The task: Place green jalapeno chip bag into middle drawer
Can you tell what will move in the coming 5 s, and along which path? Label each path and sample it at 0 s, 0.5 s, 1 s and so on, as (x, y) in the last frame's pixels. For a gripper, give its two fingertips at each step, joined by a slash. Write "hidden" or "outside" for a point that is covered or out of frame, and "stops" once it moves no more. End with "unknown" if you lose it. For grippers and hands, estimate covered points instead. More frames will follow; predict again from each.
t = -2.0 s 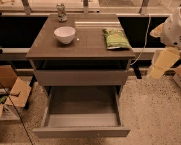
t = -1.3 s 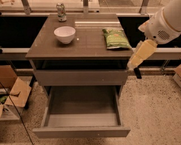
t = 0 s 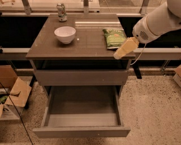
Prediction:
green jalapeno chip bag: (116, 39) (116, 39) (116, 39) (116, 39) (116, 39) (116, 39) (116, 39) (114, 38) (112, 37) (113, 37) (114, 37)
robot gripper: (116, 57)/(134, 30) (114, 53)/(131, 29) (112, 52)/(129, 29) (108, 50)/(125, 29) (104, 47)/(120, 29) (102, 45)/(116, 29) (102, 45)/(113, 30) (105, 40)/(112, 31) (108, 35)/(111, 32) (110, 35)/(113, 31) (113, 35)/(115, 30)

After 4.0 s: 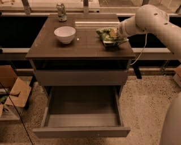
green jalapeno chip bag: (112, 37) (113, 37) (114, 37) (114, 42) (109, 56) (98, 72) (86, 83) (80, 89) (80, 92) (82, 96) (86, 101)
robot gripper: (108, 35)/(111, 32) (110, 35)/(113, 31) (113, 35)/(115, 30) (115, 38)/(118, 34) (111, 53)/(114, 48) (100, 68)/(102, 64) (87, 79)/(89, 75) (80, 85)/(83, 82) (81, 89)/(83, 86) (82, 93)/(84, 90) (86, 98)/(88, 95)

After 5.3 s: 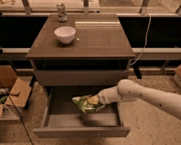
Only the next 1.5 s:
green jalapeno chip bag: (88, 104) (90, 109) (90, 112) (90, 114)
robot gripper: (87, 101)/(89, 98) (89, 105)/(91, 103) (89, 108)/(91, 106) (89, 110)/(91, 108)

